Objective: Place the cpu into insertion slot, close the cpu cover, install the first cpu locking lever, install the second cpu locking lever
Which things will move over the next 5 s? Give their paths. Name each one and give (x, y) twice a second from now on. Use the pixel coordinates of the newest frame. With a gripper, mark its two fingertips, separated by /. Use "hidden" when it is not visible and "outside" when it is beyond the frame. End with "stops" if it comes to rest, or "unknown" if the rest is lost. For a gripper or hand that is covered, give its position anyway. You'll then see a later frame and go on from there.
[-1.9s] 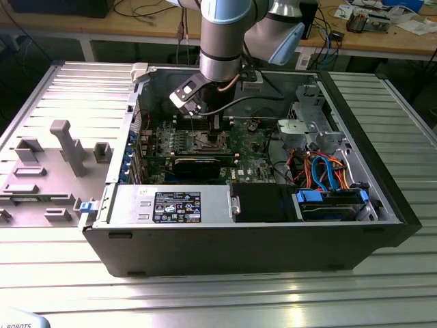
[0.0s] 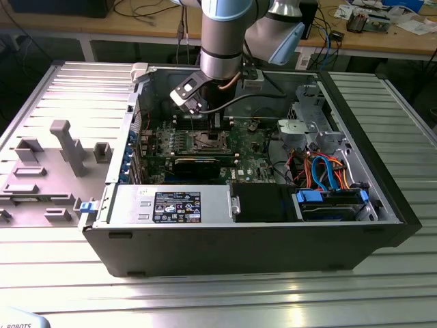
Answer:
gripper: (212, 138)/(212, 138) (212, 137)/(212, 137) (213, 135)/(213, 135) (213, 134)/(213, 134) (213, 134)/(213, 134) (213, 131)/(213, 131) (214, 124)/(214, 124) stops

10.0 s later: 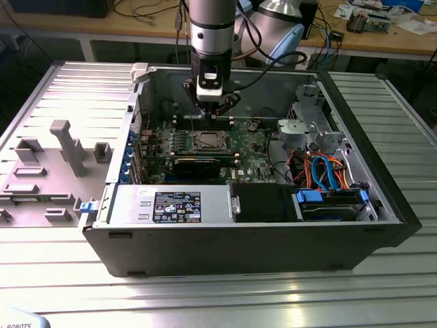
gripper: (210, 124)/(210, 124) (210, 124)/(210, 124) (206, 125)/(206, 124) (205, 125)/(205, 125) (205, 125)/(205, 125) (201, 125)/(201, 125) (199, 125)/(199, 125) (199, 125)/(198, 125) (199, 125)/(198, 124) (198, 124)/(198, 124) (192, 124)/(192, 124)

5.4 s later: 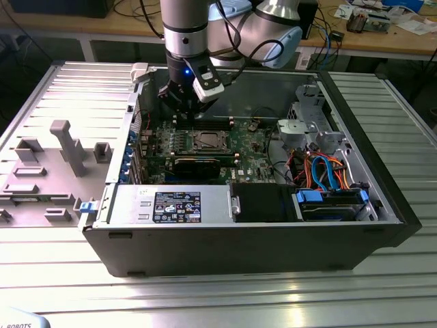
gripper: (192, 124)/(191, 124) (191, 124)/(191, 124) (190, 124)/(190, 124) (189, 124)/(188, 124) (187, 124)/(187, 124) (186, 124)/(186, 124) (185, 124)/(185, 124) (185, 124)/(184, 124) (184, 124)/(183, 124) (184, 124)/(183, 124) (184, 120)/(183, 120)

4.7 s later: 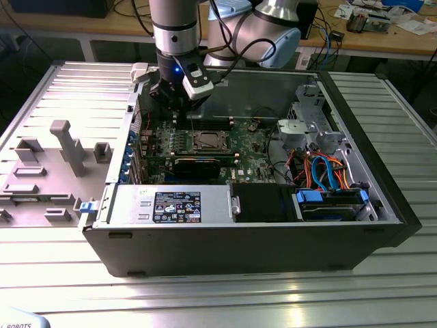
metal cpu locking lever: (192, 121) (192, 121) (192, 121) (192, 121) (192, 121) (193, 121) (195, 120) (198, 121) (201, 122) (205, 123) (206, 124)
gripper: (184, 122)/(183, 122) (184, 119)/(184, 119) (184, 117)/(184, 117) (187, 117)/(187, 117) (189, 118)/(189, 118) (186, 119)/(186, 119) (190, 117)/(189, 117) stops

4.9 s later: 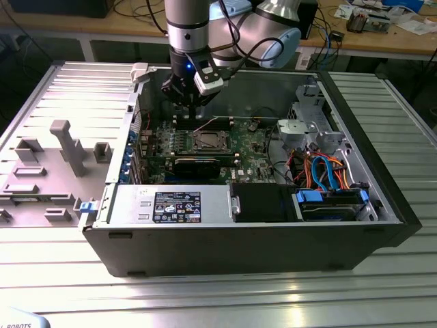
gripper: (193, 117)/(192, 117) (195, 120)/(195, 120) (198, 119)/(197, 119) (200, 120)/(199, 120) (202, 121)/(202, 121) (203, 123)/(203, 123) (205, 123)/(205, 123) (207, 123)/(206, 123) (209, 124)/(209, 124) (211, 124)/(211, 124) (213, 125)/(213, 125)

